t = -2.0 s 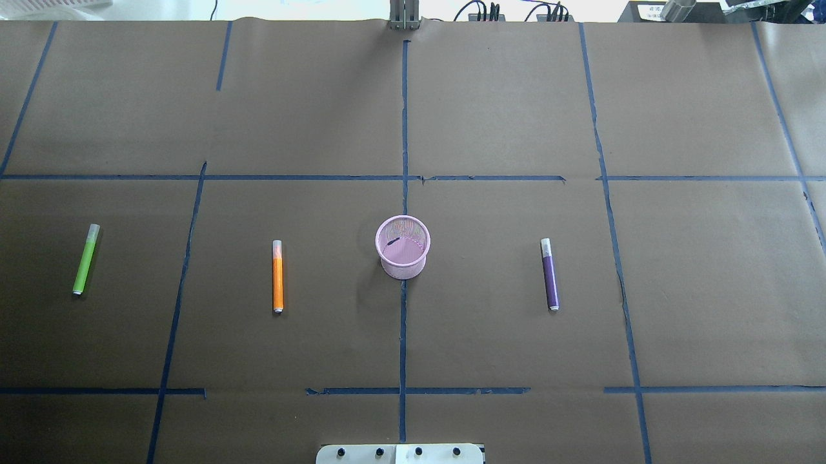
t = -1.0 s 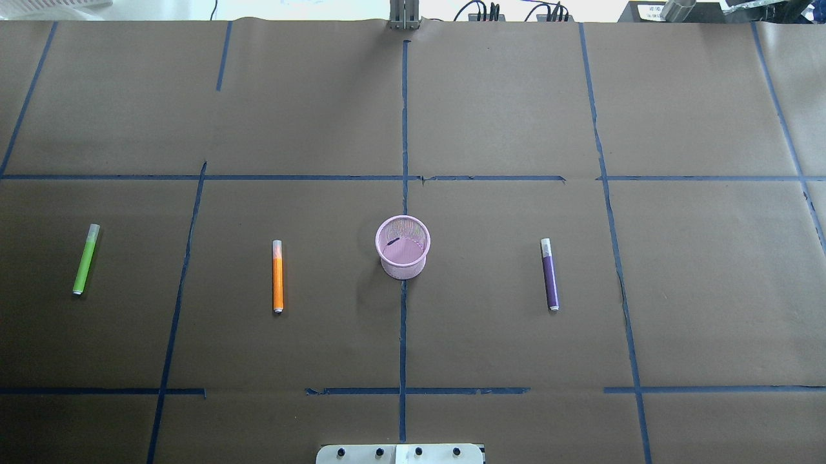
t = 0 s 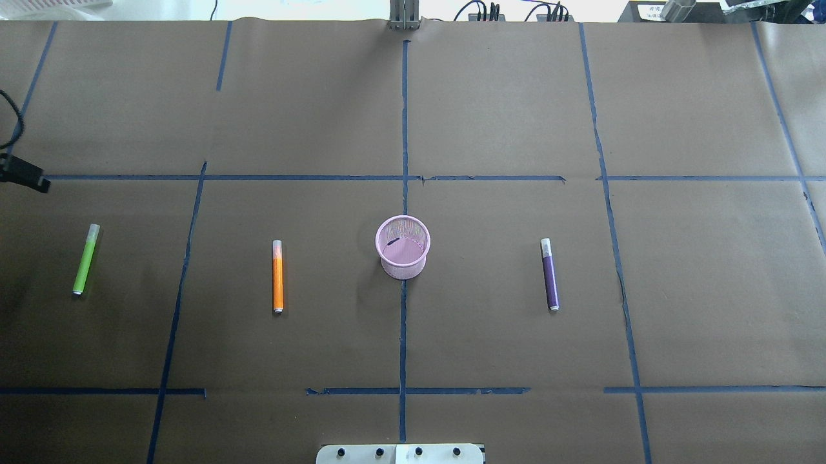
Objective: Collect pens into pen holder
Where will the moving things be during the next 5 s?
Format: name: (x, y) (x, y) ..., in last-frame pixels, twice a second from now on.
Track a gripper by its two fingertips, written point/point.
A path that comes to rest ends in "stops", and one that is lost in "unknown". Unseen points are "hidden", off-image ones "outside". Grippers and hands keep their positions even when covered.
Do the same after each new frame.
green pen: (86, 259) (86, 259) (86, 259) (86, 259) (86, 260) (86, 260) (104, 230) (183, 184) (256, 160) (311, 190) (366, 220)
robot's left gripper: outside/(46, 188) (54, 214)/(102, 217) (66, 226)/(108, 229) (72, 233)/(109, 236) (79, 237)/(106, 239) (86, 238)/(102, 240) (108, 207)/(117, 209) (172, 146)/(181, 148) (284, 134)/(293, 137) (376, 160)/(386, 162) (399, 188)/(409, 190)

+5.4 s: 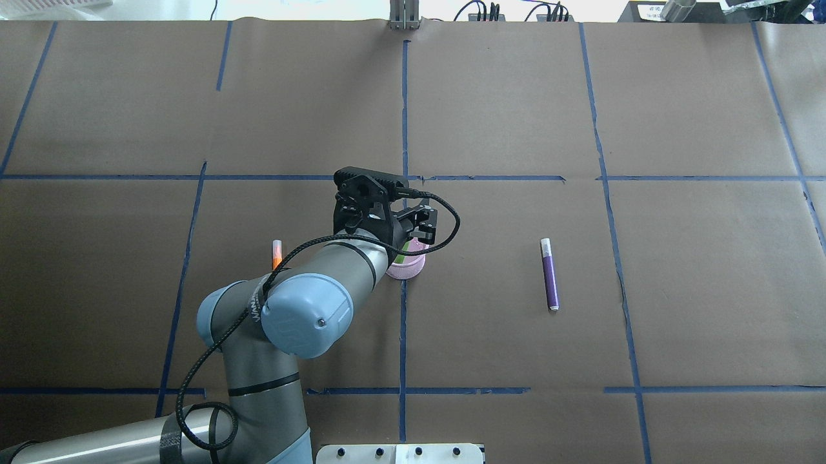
yellow pen: hidden hidden hidden hidden hidden hidden hidden hidden (825, 169) (763, 150) (664, 119)
robot's left gripper: (394, 195)/(424, 202) (371, 196)/(424, 208) (288, 196)/(342, 207) (248, 197)/(303, 211) (246, 197)/(302, 211) (246, 196)/(301, 209) (246, 196)/(302, 209) (246, 196)/(302, 210) (245, 197)/(301, 210) (236, 208)/(292, 221) (234, 211)/(290, 223)
robot's right gripper: outside outside outside outside outside outside outside outside outside (782, 140)/(788, 136) (656, 113)/(664, 111)

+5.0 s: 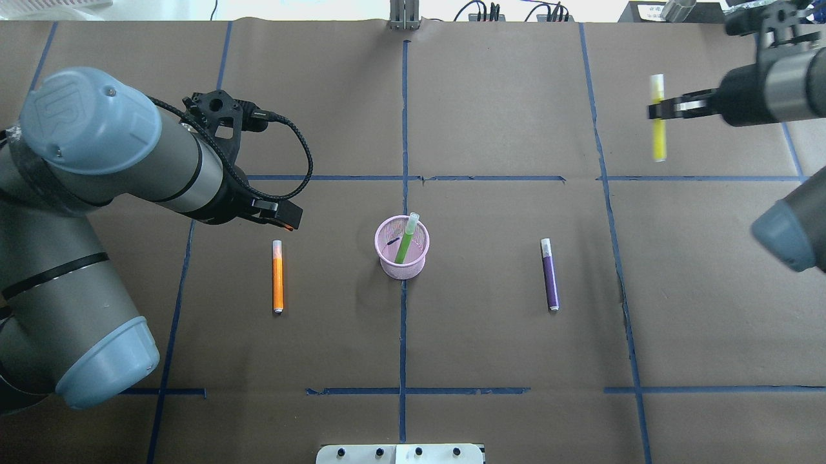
yellow pen: (658, 117) (545, 133) (457, 177) (434, 204) (418, 225) (412, 231) (407, 237) stops
robot's left gripper: (234, 211)/(290, 223) (234, 212)/(290, 224) (235, 213)/(291, 225) (236, 213)/(292, 225) (236, 213)/(292, 225) (237, 213)/(293, 225) (240, 217)/(295, 225) (246, 225)/(298, 227) (259, 236)/(305, 233) (263, 248)/(299, 246) (267, 256)/(295, 255)
robot's right gripper: (649, 113)/(657, 111) (537, 126)/(546, 127) (452, 170)/(462, 172) (428, 206)/(437, 208) (412, 214)/(427, 217) (392, 208)/(438, 218) (431, 185)/(484, 193) (491, 153)/(545, 156) (510, 154)/(562, 153) stops

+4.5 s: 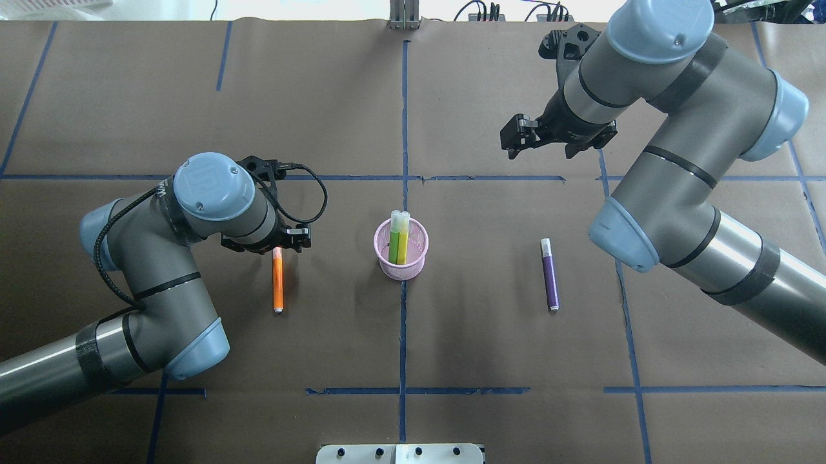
orange pen: (277, 276) (278, 276) (281, 275) (289, 262) (315, 224) (363, 194) (383, 203) (397, 236) stops
robot's left gripper: (263, 249)/(298, 247) (267, 257)/(295, 256) (273, 261)/(292, 260) (283, 251)/(292, 251) (316, 194)/(325, 195) (361, 174)/(371, 175) (378, 184)/(388, 185) (391, 187)/(416, 190) (366, 199)/(418, 210) (281, 190)/(332, 200) (247, 182)/(299, 194)
robot's right gripper: (512, 155)/(564, 154) (512, 156)/(564, 156) (513, 157)/(565, 157) (513, 158)/(565, 157) (513, 160)/(565, 159) (513, 161)/(565, 160) (514, 161)/(566, 159) (514, 161)/(566, 160) (517, 163)/(569, 162) (518, 192)/(567, 190) (520, 238)/(563, 234)

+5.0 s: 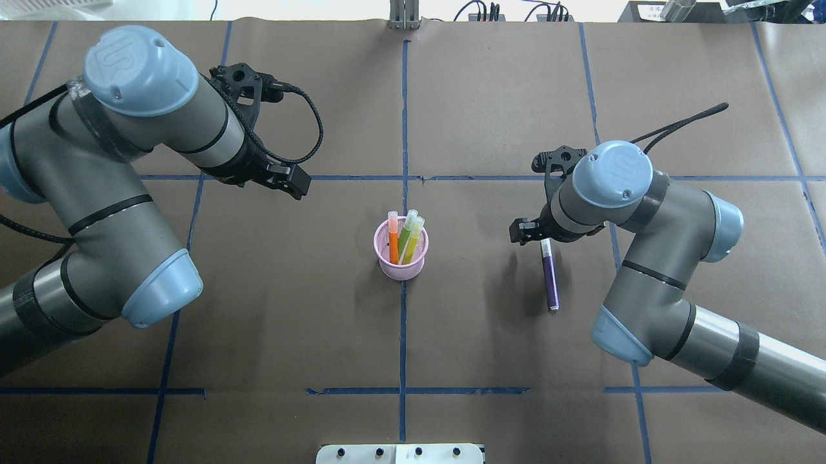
purple pen: (550, 273) (550, 273) (552, 273) (551, 274) (535, 249) (507, 201) (470, 198) (438, 219) (426, 215) (414, 216) hidden
robot's left gripper: (247, 182)/(299, 194) (247, 181)/(299, 193) (247, 181)/(299, 192) (247, 180)/(299, 192) (247, 181)/(299, 193) (247, 182)/(299, 194) (243, 183)/(294, 197) (236, 185)/(284, 202) stops
robot's right gripper: (521, 239)/(564, 235) (531, 250)/(564, 247) (541, 257)/(561, 255) (542, 259)/(550, 259) (527, 233)/(536, 232) (499, 171)/(509, 170) (465, 178)/(475, 179) (435, 196)/(446, 198) (425, 191)/(435, 193) (413, 193)/(423, 194) (399, 193)/(413, 195)

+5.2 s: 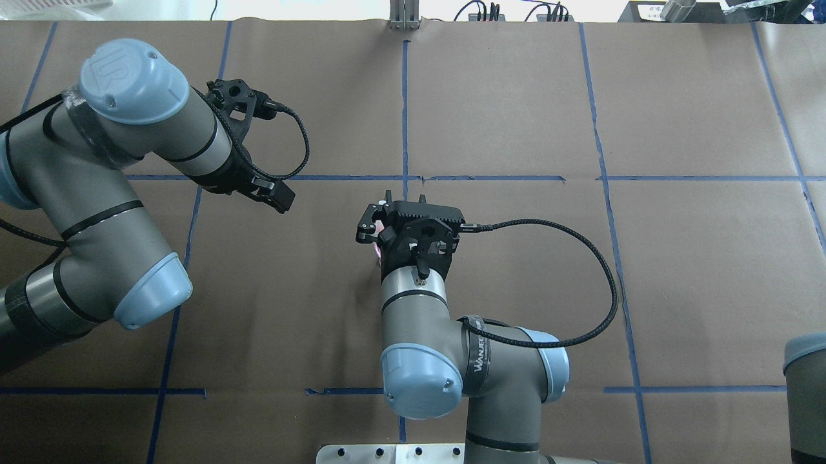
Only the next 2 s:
robot's left gripper: (234, 190)/(282, 207) (217, 177)/(267, 191) (147, 149)/(199, 162) outside/(47, 142) outside
robot's right gripper: (391, 194)/(418, 198) (392, 190)/(446, 198) (456, 167)/(512, 171) (611, 137)/(662, 126) (804, 146)/outside

